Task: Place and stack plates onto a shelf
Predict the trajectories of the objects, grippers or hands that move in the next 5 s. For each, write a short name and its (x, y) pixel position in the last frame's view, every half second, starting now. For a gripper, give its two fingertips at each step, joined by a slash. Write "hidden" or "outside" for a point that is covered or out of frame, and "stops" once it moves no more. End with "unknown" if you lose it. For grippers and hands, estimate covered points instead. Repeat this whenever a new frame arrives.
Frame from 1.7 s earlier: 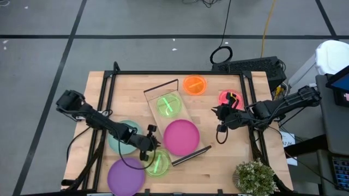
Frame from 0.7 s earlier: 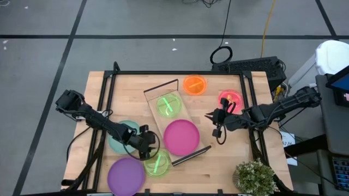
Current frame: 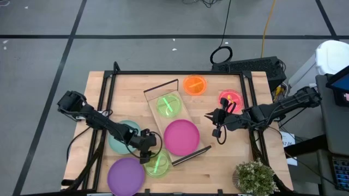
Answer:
translucent green plate with one stripe: (156, 163) (156, 163) (156, 163) (154, 160) (156, 141) (160, 120) (165, 111) (168, 104) stops
robot's left gripper: (154, 146)/(154, 154) (154, 147)/(154, 153) (154, 150)/(154, 150) (152, 149)/(152, 149) (150, 128)/(150, 128) (153, 107)/(153, 107) (155, 97)/(155, 97) (159, 95)/(159, 95) stops

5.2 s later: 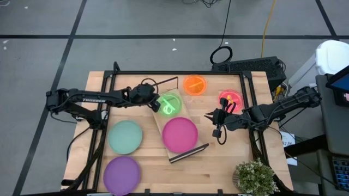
translucent pink plate: (231, 101) (231, 101) (231, 101) (231, 101) (231, 101) (231, 101) (231, 101) (230, 100) (225, 99) (214, 96) (196, 100)
robot's left gripper: (158, 95)/(160, 97) (161, 108)/(162, 110) (152, 106)/(152, 108) (149, 110)/(149, 112) stops
robot's right gripper: (205, 115)/(205, 114) (206, 112)/(206, 111) (205, 111)/(206, 110) (220, 105)/(221, 105) (222, 108)/(223, 106) (223, 110)/(226, 106) (224, 110)/(226, 108) (225, 109)/(225, 109) (220, 108)/(220, 108) (211, 106)/(211, 106) (198, 112)/(198, 112)

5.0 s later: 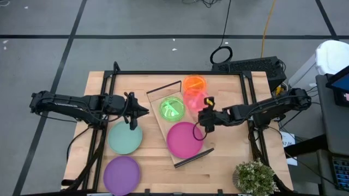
translucent pink plate: (196, 100) (184, 106) (177, 105) (173, 106) (172, 105) (171, 106) (171, 107) stops
robot's left gripper: (149, 111)/(149, 113) (148, 116)/(148, 118) (149, 120)/(149, 122) (151, 122)/(151, 124) (151, 123)/(151, 125) (151, 123)/(151, 125) (151, 123)/(151, 125) (151, 123)/(151, 125) (151, 125)/(151, 127) (144, 138)/(144, 140) (139, 145)/(140, 147)
robot's right gripper: (198, 112)/(198, 112) (193, 118)/(193, 118) (186, 115)/(186, 115) (182, 113)/(182, 113) (182, 113)/(182, 113) (181, 113)/(181, 113) (181, 114)/(180, 114) (183, 114)/(182, 112) (184, 112)/(183, 110) (192, 112)/(192, 109) (194, 113)/(194, 111)

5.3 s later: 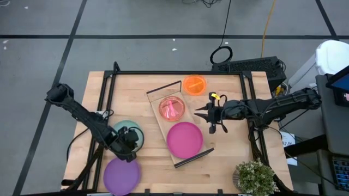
teal plate: (125, 137) (125, 137) (126, 137) (126, 135) (127, 132) (128, 130) (137, 130) (151, 130) (168, 124) (178, 130) (185, 135)
robot's left gripper: (137, 145)/(137, 147) (137, 144)/(138, 146) (137, 144)/(138, 146) (139, 145)/(140, 146) (137, 145)/(137, 145) (135, 146)/(135, 146) (137, 146)/(137, 146) (142, 147)/(142, 147) (156, 139)/(156, 139) (168, 141)/(168, 141) (171, 148)/(171, 148)
robot's right gripper: (194, 113)/(194, 111) (194, 113)/(194, 110) (194, 113)/(194, 110) (194, 113)/(194, 110) (194, 113)/(194, 110) (194, 113)/(194, 110) (194, 113)/(194, 110) (194, 113)/(194, 110) (196, 112)/(196, 109) (202, 107)/(202, 104) (206, 105)/(207, 102)

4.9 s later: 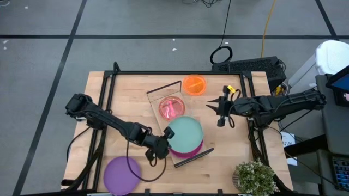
robot's left gripper: (170, 147)/(170, 147) (171, 149)/(170, 150) (172, 147)/(170, 150) (168, 135)/(167, 138) (158, 132)/(157, 135) (157, 134)/(157, 137) (159, 138)/(159, 141) stops
robot's right gripper: (206, 105)/(207, 102) (206, 105)/(207, 102) (206, 105)/(207, 102) (203, 98)/(204, 96) (198, 94)/(198, 92) (197, 96)/(198, 94) (198, 97)/(198, 93) (197, 97)/(198, 93) (197, 96)/(197, 93) (197, 94)/(197, 93) (196, 93)/(197, 93)

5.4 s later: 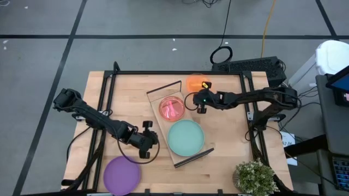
translucent orange plate: (198, 84) (196, 83) (187, 92) (180, 100) (176, 103) (173, 106) stops
robot's left gripper: (157, 139)/(157, 142) (157, 142)/(156, 145) (157, 142)/(157, 145) (157, 143)/(157, 146) (157, 144)/(156, 147) (156, 144)/(156, 147) (156, 145)/(156, 148) (156, 146)/(155, 149) (146, 160)/(145, 163) (133, 160)/(133, 163) (131, 155)/(130, 158)
robot's right gripper: (196, 95)/(196, 94) (196, 94)/(196, 94) (191, 105)/(191, 105) (185, 115)/(185, 115) (182, 113)/(182, 113) (182, 112)/(182, 112) (182, 115)/(181, 113) (182, 112)/(181, 110) (188, 106)/(188, 103) (191, 115)/(191, 113) (192, 120)/(191, 117)

